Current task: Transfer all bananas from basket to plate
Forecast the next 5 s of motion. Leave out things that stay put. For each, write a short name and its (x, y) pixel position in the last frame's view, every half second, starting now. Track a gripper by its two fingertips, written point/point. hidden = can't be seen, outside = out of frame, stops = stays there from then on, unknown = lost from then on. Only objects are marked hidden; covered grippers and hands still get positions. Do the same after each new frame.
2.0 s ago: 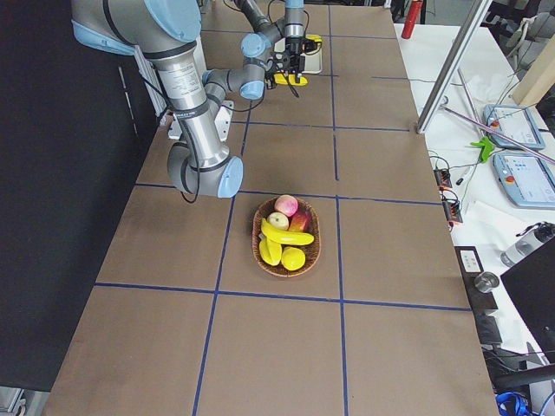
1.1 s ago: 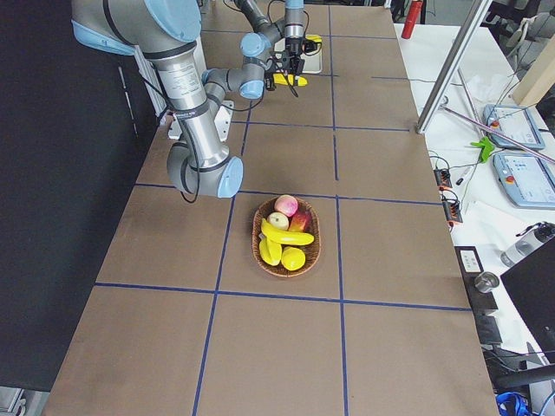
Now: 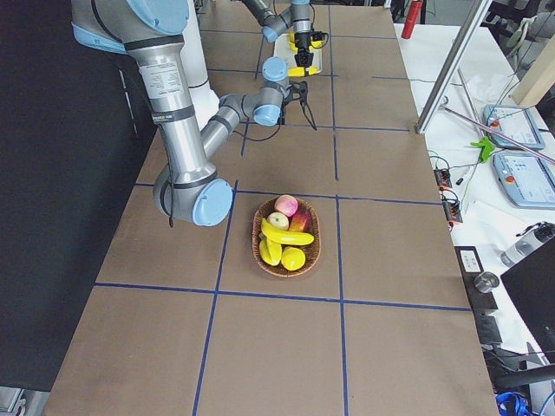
yellow banana: (303, 71) (303, 62) (304, 52) stops
robot's left gripper: (302, 80)/(305, 79) (309, 59)/(311, 60) (307, 53)/(310, 55) (309, 51)/(312, 53) (313, 38)/(319, 42) (310, 37)/(315, 40) (301, 47)/(303, 51) (297, 45)/(297, 51) (299, 37)/(297, 44) stops
robot's right gripper: (283, 100)/(282, 120) (289, 142)/(291, 162) (285, 179)/(292, 200) (284, 186)/(291, 206) (284, 188)/(292, 209) (278, 211)/(287, 233) (268, 234)/(278, 257) (270, 234)/(277, 258) (277, 224)/(280, 247) (281, 223)/(280, 243) (281, 227)/(280, 244)

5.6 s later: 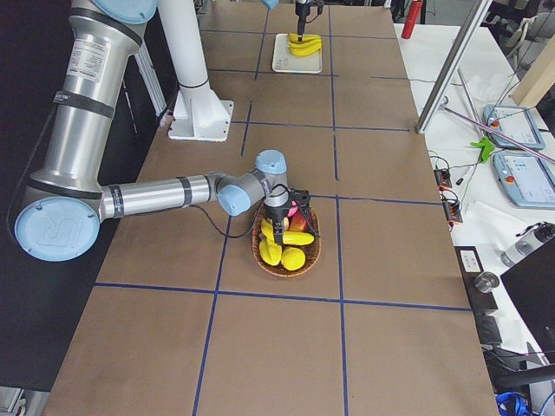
yellow banana: (285, 235) (285, 236) (284, 233) (285, 218) (291, 188) (299, 153) (299, 129) (296, 110) (293, 93) (290, 88) (289, 86)
robot's left gripper: (301, 35)/(299, 43) (301, 35)/(299, 43) (301, 35)/(299, 43) (301, 35)/(299, 44) (302, 37)/(300, 45) (301, 44)/(303, 51) (299, 55)/(306, 61) (299, 59)/(311, 63) (300, 64)/(314, 67) (298, 69)/(313, 73) (295, 75)/(310, 79)
robot's right gripper: (281, 232)/(281, 247) (279, 238)/(279, 252) (279, 238)/(280, 249) (283, 221)/(284, 230) (289, 193)/(291, 202) (298, 157)/(302, 165) (297, 128)/(301, 135) (294, 107)/(299, 113) (292, 97)/(298, 102) (291, 92)/(296, 97) (290, 89)/(294, 94)

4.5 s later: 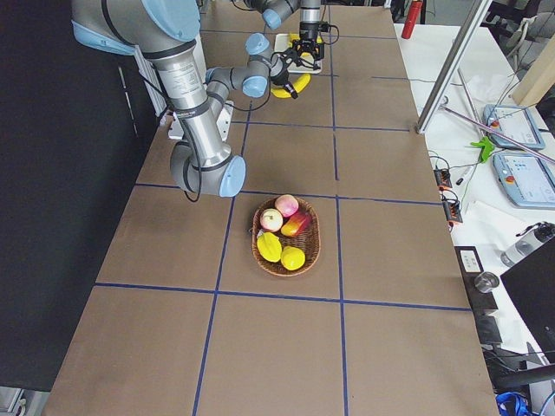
yellow banana: (290, 88) (289, 87) (289, 86) (288, 85) (288, 85) (288, 87) (291, 77) (294, 67) (296, 56) (299, 55) (301, 55)
robot's left gripper: (298, 69)/(314, 72) (295, 74)/(310, 78) (294, 78)/(308, 82) (297, 82)/(304, 83) (297, 82)/(303, 84) (297, 82)/(303, 84) (299, 79)/(305, 81) (307, 66)/(312, 68) (307, 53)/(310, 56) stops
robot's right gripper: (291, 92)/(296, 98) (290, 89)/(294, 94) (289, 88)/(294, 94) (289, 88)/(294, 94) (289, 87)/(294, 93) (284, 80)/(294, 93) (283, 83)/(293, 97) (287, 105)/(296, 120) (292, 130)/(301, 146) (292, 146)/(304, 161) (291, 148)/(303, 163)

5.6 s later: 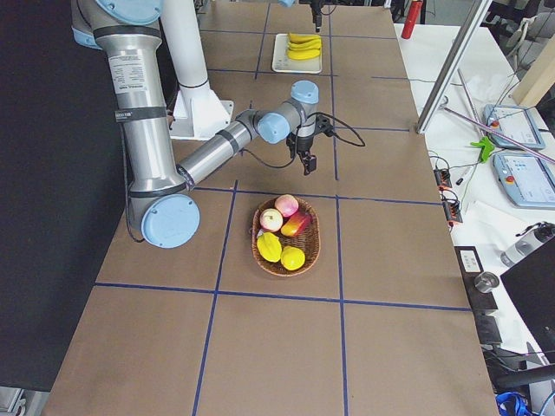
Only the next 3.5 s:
robot's left gripper: (313, 26)/(316, 34) (314, 0)/(312, 9) outside outside outside outside outside outside
robot's right gripper: (293, 158)/(306, 174) (296, 196)/(312, 214) (295, 245)/(312, 269) (289, 264)/(298, 293) (288, 266)/(294, 295) stops

